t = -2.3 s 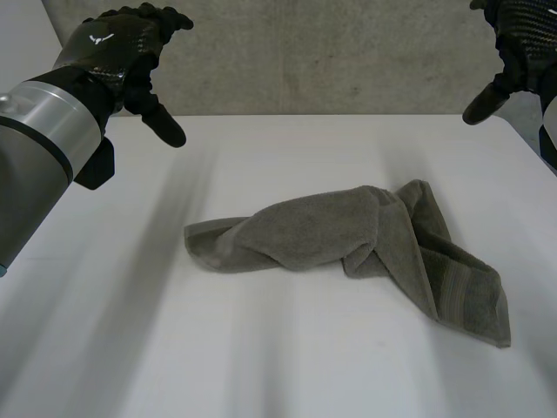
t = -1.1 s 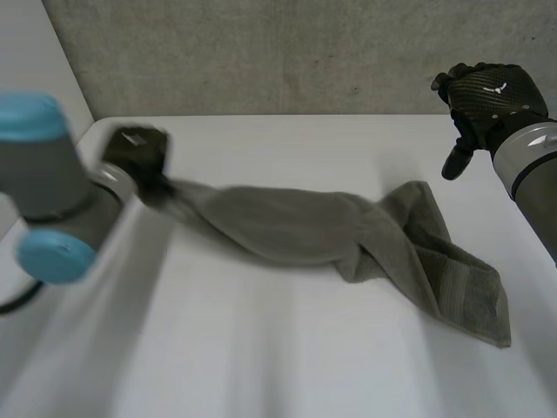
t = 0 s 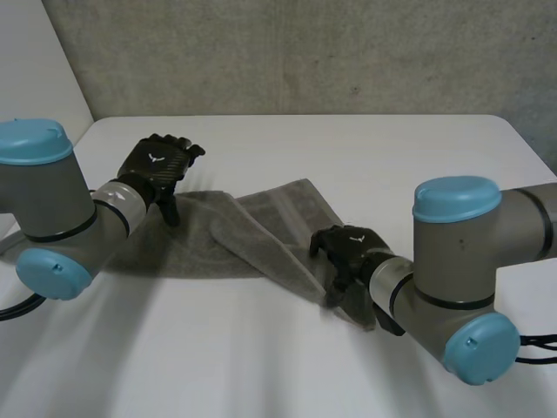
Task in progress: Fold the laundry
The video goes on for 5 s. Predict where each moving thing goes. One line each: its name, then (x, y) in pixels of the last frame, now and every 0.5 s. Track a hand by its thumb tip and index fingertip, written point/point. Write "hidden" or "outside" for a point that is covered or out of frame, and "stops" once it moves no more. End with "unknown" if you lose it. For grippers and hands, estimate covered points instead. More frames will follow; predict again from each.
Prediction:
gray towel: (215, 241) (215, 241) (205, 241) (250, 270) (254, 274) (262, 277) (267, 279) (271, 249) (278, 200) (283, 167) (287, 199)
left robot hand: (174, 224)/(203, 152) (174, 224)/(203, 152) (173, 222)/(202, 151) (205, 206)/(243, 132) (246, 257)/(297, 206) (267, 269)/(312, 234) (269, 264)/(308, 236) (240, 240)/(272, 215) (193, 200)/(213, 177) (156, 174)/(168, 151) (159, 207)/(180, 169)
right robot hand: (330, 304)/(312, 253) (324, 298)/(310, 267) (322, 266)/(305, 236) (373, 341)/(359, 327) (386, 335)/(371, 319) (397, 326)/(381, 308) (403, 318)/(386, 301) (409, 276)/(392, 259) (419, 212)/(402, 192) (427, 170)/(410, 145) (429, 217)/(411, 180)

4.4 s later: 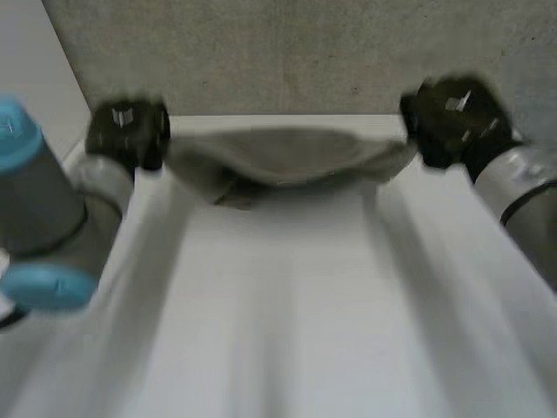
gray towel: (283, 161) (286, 193) (289, 225) (292, 250) (292, 248) (288, 245) (282, 240) (273, 235) (257, 228) (256, 208) (275, 171)
left robot hand: (155, 167)/(165, 147) (159, 200)/(177, 166) (162, 233)/(189, 184) (165, 260)/(198, 203) (163, 263)/(196, 227) (150, 251)/(177, 226) (130, 229)/(147, 210) (107, 208)/(119, 191) (88, 197)/(99, 181) (62, 163)/(72, 144) (21, 78)/(29, 49)
right robot hand: (426, 160)/(410, 138) (429, 208)/(411, 173) (431, 255)/(412, 207) (433, 296)/(413, 237) (430, 307)/(408, 246) (398, 318)/(373, 252) (347, 331)/(318, 256) (298, 323)/(275, 258) (327, 295)/(317, 262) (411, 216)/(401, 195) (470, 80)/(448, 52)

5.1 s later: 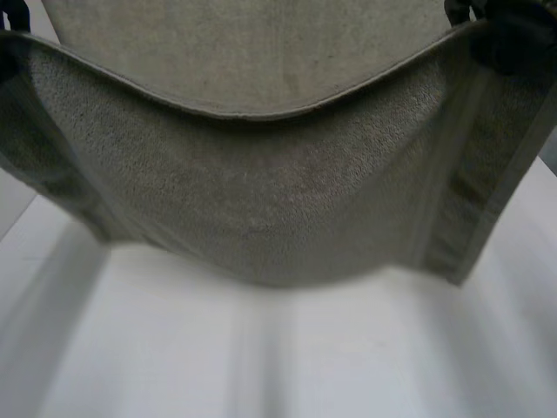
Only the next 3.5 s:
gray towel: (278, 164) (260, 118) (242, 73) (263, 218) (280, 262) (289, 242) (295, 237) (299, 242)
left robot hand: (13, 61)/(21, 30) (48, 67)/(56, 41) (84, 73)/(91, 52) (137, 273)/(143, 253) (67, 303)/(84, 284) (127, 234)/(140, 214) (144, 208)/(159, 167) (135, 209)/(155, 143)
right robot hand: (481, 52)/(457, 24) (456, 59)/(433, 30) (430, 66)/(409, 37) (393, 266)/(372, 244) (460, 291)/(441, 272) (434, 224)/(419, 206) (425, 189)/(405, 162) (427, 178)/(399, 138)

